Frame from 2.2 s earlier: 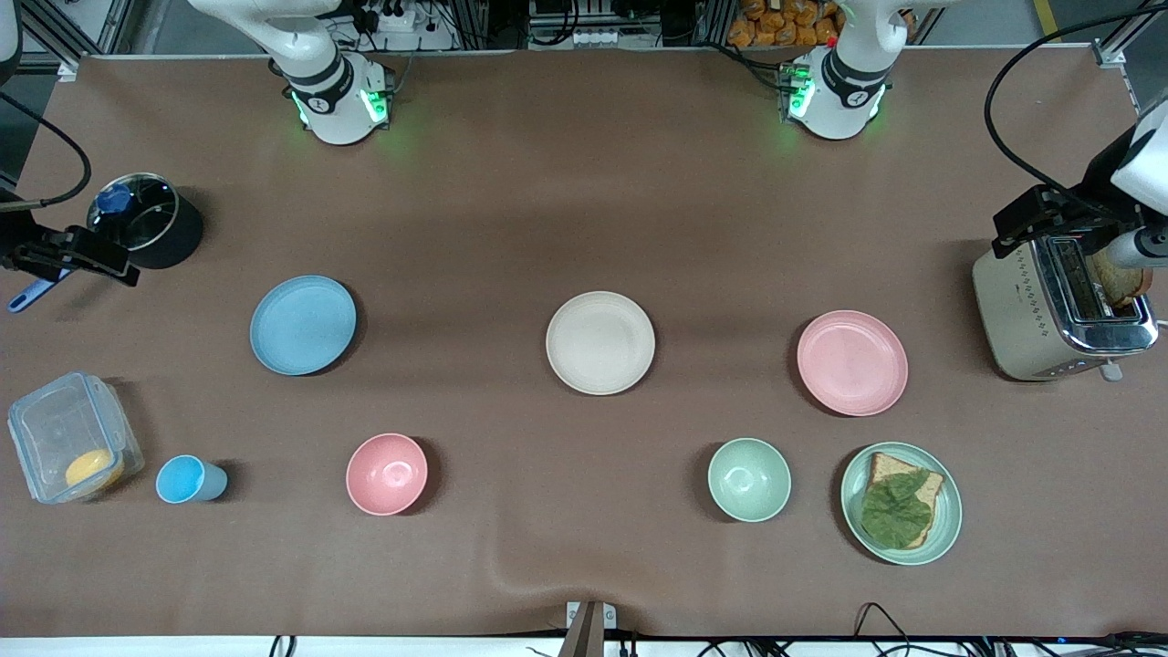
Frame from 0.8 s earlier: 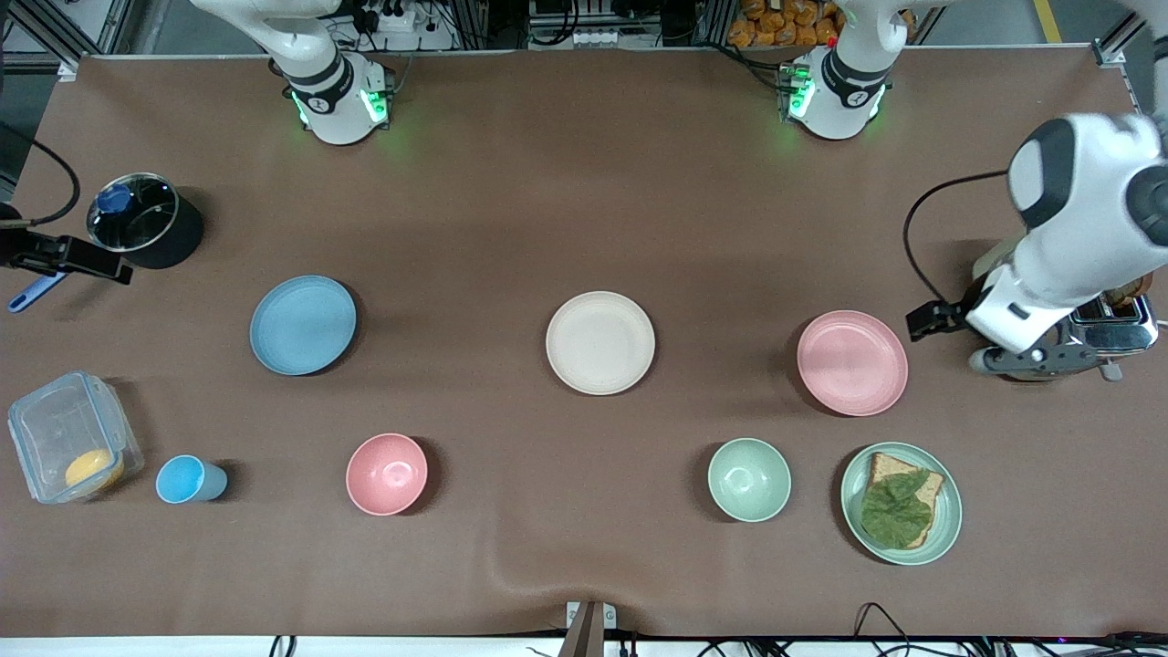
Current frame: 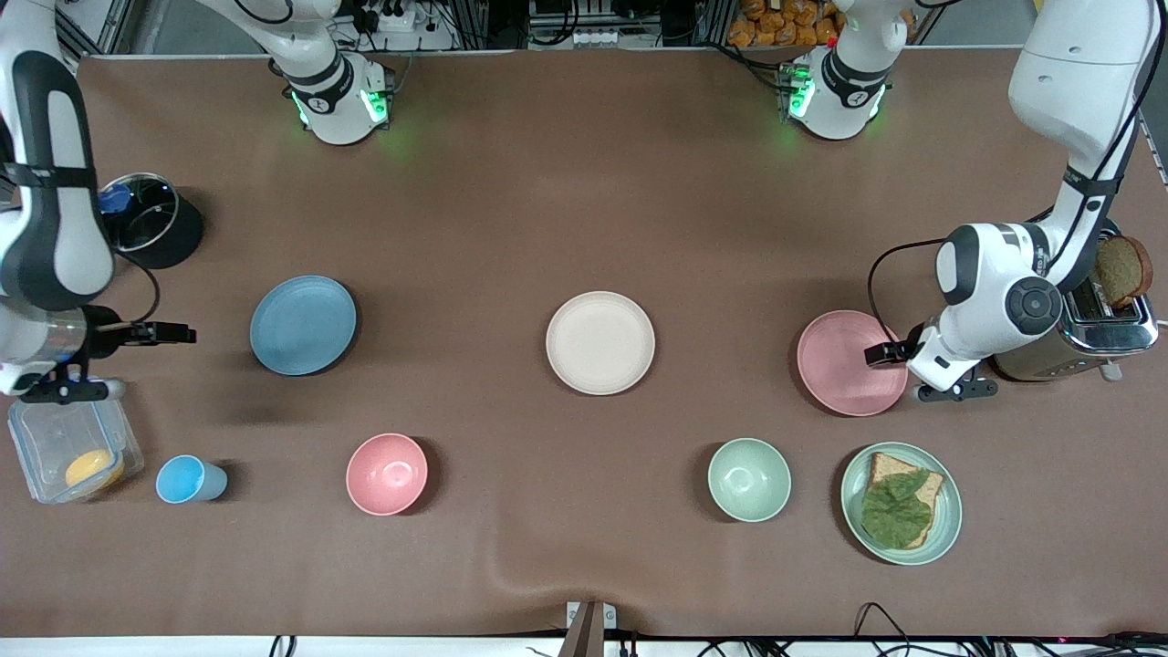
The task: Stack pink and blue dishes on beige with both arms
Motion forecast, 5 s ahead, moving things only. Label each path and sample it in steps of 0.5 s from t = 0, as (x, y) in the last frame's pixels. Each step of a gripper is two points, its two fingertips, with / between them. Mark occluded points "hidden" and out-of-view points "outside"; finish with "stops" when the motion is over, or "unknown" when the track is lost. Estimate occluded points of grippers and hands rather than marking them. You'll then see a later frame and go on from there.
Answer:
pink plate: (852, 363) (850, 363) (835, 366) (777, 362) (692, 338) (608, 315) (606, 326) (606, 334) (598, 338) stops
blue plate: (303, 325) (303, 325) (303, 325) (303, 326) (304, 328) (305, 330) (305, 334) (305, 336) (309, 338) (310, 339) (342, 341)
robot's left gripper: (871, 363)/(917, 358) (878, 363)/(917, 359) (883, 365)/(888, 364) (840, 352)/(842, 352) (738, 322)/(741, 322) (650, 310)/(652, 310) (656, 325)/(658, 325) (654, 332)/(656, 332) (645, 335)/(647, 335) (643, 337)/(648, 337) (639, 347)/(674, 349)
robot's right gripper: (141, 339)/(191, 337) (195, 353)/(238, 344) (226, 353)/(266, 342) (242, 351)/(272, 340) (262, 342)/(264, 341) (257, 344)/(258, 343) (253, 346)/(255, 346) (253, 347)/(255, 346) (256, 348)/(258, 347) stops

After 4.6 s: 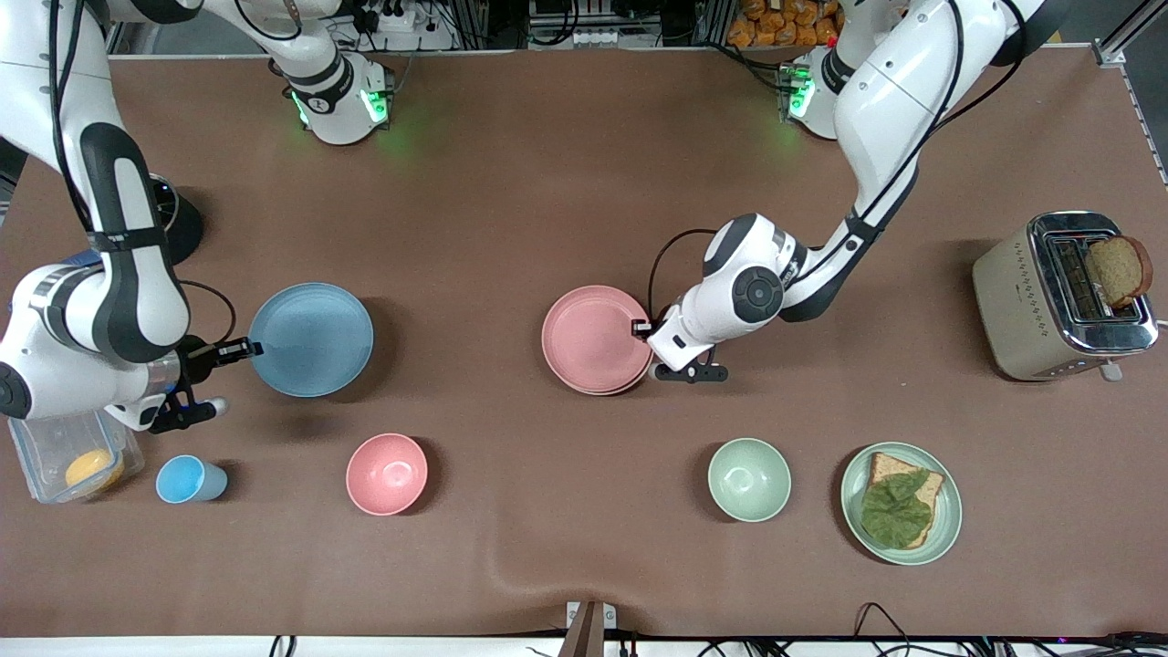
blue plate: (310, 339) (346, 341) (383, 343) (467, 339) (544, 331) (583, 328) (595, 334) stops
robot's left gripper: (642, 338)/(649, 338) (646, 348)/(687, 350) (813, 341)/(873, 342) (939, 298)/(1015, 296) (952, 277)/(1031, 275) (980, 275)/(1062, 271) (987, 264)/(1070, 258) stops
robot's right gripper: (257, 349)/(259, 348) (265, 348)/(267, 347) (316, 345)/(319, 345) (414, 330)/(417, 331) (496, 319)/(499, 319) (535, 318)/(537, 318) (547, 321)/(551, 322) (531, 328)/(566, 333) (439, 351)/(484, 360) (256, 362)/(303, 367) (157, 349)/(214, 353)

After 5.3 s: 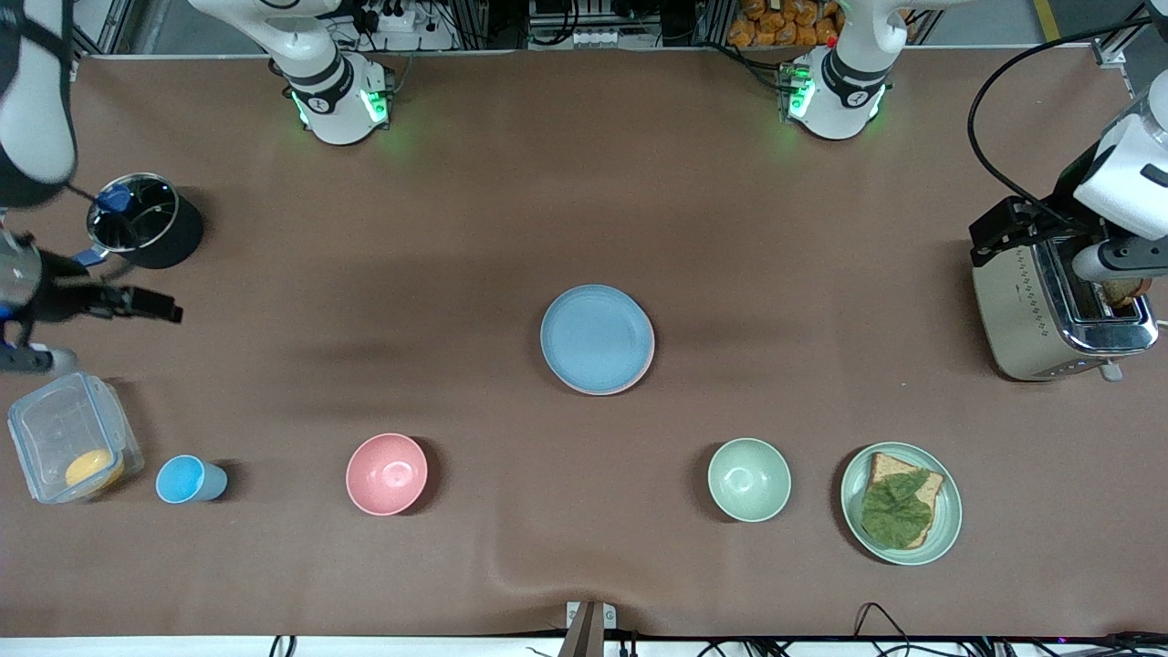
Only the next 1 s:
robot's right gripper: (115, 311)/(177, 314) (72, 239)/(141, 242) (68, 237)/(137, 245)

